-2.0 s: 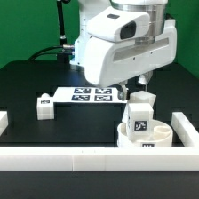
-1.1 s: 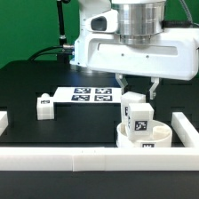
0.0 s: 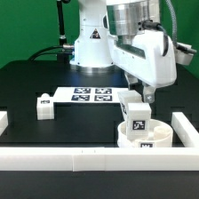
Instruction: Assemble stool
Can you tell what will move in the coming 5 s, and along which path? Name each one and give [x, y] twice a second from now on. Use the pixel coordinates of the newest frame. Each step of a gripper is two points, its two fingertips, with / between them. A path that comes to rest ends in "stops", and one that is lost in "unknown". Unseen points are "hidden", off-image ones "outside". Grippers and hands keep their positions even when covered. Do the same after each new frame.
round white stool seat: [145, 137] [145, 137] [145, 137] [145, 137] [145, 137] [145, 137] [145, 137] [145, 137] [142, 138] [132, 140] [122, 140]
white stool leg: [139, 123] [139, 123] [139, 123] [139, 123] [139, 123] [139, 123] [139, 123] [138, 123] [133, 122] [113, 122] [102, 116]
gripper: [138, 94]/[146, 99] [133, 80]/[157, 86] [127, 86]/[163, 85] [126, 89]/[158, 83] [137, 93]/[149, 83] [138, 96]/[135, 85] [138, 98]/[123, 86] [139, 102]/[126, 90] [133, 99]/[128, 93] [126, 98]/[134, 94] [123, 97]/[138, 95]

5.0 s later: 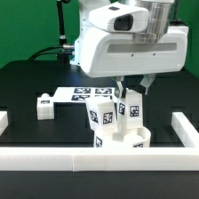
round white stool seat: [122, 140] [124, 129] [134, 123] [144, 120] [150, 117] [149, 111] [147, 116] [146, 120] stops
white stool leg: [130, 111] [142, 106] [155, 105] [165, 106] [174, 105] [175, 104] [170, 104] [165, 104] stops
white stool leg: [102, 116] [108, 103] [126, 95] [141, 92] [144, 91] [149, 86] [145, 91] [141, 97] stops
gripper: [123, 97]/[138, 95] [136, 91]/[154, 93] [151, 88]/[165, 94] [171, 88]/[177, 95] [180, 88]/[179, 95] [187, 88]/[185, 96] [171, 69]/[171, 80] [164, 64]/[164, 75] [117, 72]/[123, 80] [109, 74]/[118, 83] [75, 81]/[84, 89]

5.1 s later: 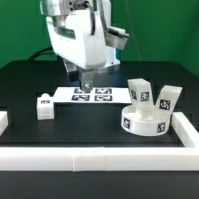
white stool leg: [45, 107] [45, 107] [45, 107] [45, 107] [45, 107] [45, 107] [45, 107] [45, 107] [45, 107] [45, 107] [57, 101]
gripper: [74, 81]/[85, 89] [64, 88]/[95, 94] [54, 92]/[90, 93] [32, 97]/[65, 97] [32, 98]/[64, 97] [31, 100]/[63, 98] [28, 107]/[58, 106] [28, 107]/[58, 108] [28, 109]/[57, 109] [30, 110]/[55, 110] [45, 107]/[61, 108]

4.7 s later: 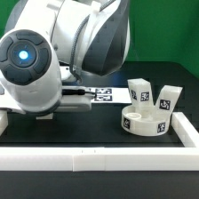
white stool leg: [45, 107] [66, 97] [87, 88] [95, 83] [106, 80] [116, 77] [130, 78] [137, 82] [136, 88] [138, 92] [139, 96]
gripper: [35, 110]/[52, 110] [59, 99]/[75, 100] [78, 87]/[94, 90] [85, 85]/[102, 87] [102, 73]/[120, 74] [110, 68]/[129, 69] [114, 70]/[133, 71] [130, 76]/[148, 76] [127, 80]/[145, 80] [129, 84]/[146, 85] [132, 89]/[149, 90]

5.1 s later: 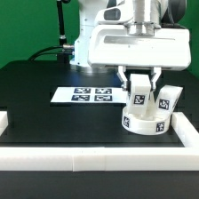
round white stool seat: [146, 119] [145, 119] [146, 119] [146, 119] [146, 119] [143, 120] [141, 120] [137, 120] [136, 120] stops
white stool leg: [166, 104] [165, 104] [166, 104] [166, 104] [166, 104] [162, 104] [161, 104] [157, 104] stops
white stool leg: [142, 96] [142, 96] [142, 96] [142, 96] [142, 96] [140, 96] [137, 96] [132, 96] [129, 96] stops
white stool leg: [139, 97] [139, 97] [142, 97] [141, 97] [140, 97] [134, 96] [133, 97] [127, 97] [124, 97] stops
gripper: [131, 90]/[148, 90] [129, 90]/[147, 91] [123, 85]/[156, 86] [118, 83]/[152, 84] [118, 85]/[151, 85] [127, 87]/[144, 87] [126, 87]/[143, 88] [119, 88]/[136, 88] [117, 82]/[149, 83] [117, 77]/[151, 77] [117, 79]/[151, 79]

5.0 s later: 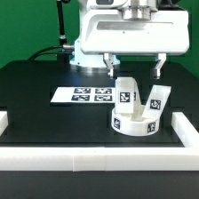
round white stool seat: [136, 120] [136, 120] [136, 120] [136, 120] [136, 120] [136, 120] [139, 120] [143, 120] [146, 120] [149, 122] [149, 123]
white stool leg: [156, 104] [156, 104] [156, 104] [156, 104] [156, 104] [156, 104] [160, 104] [164, 103] [167, 104] [169, 105] [170, 106]
white stool leg: [129, 96] [129, 96] [129, 96] [129, 96] [129, 96] [130, 96] [132, 96] [135, 96] [137, 96] [143, 97] [144, 98]
white stool leg: [124, 97] [124, 97] [124, 97] [124, 97] [124, 97] [125, 97] [129, 98] [135, 99] [140, 101] [140, 103] [142, 103]
gripper: [117, 79]/[151, 79] [118, 78]/[152, 77] [116, 82]/[150, 81] [112, 85]/[146, 83] [109, 85]/[142, 84] [116, 86]/[133, 85] [120, 85]/[136, 87] [129, 85]/[139, 90] [133, 85]/[136, 91] [140, 87]/[131, 93] [144, 85]/[132, 93]

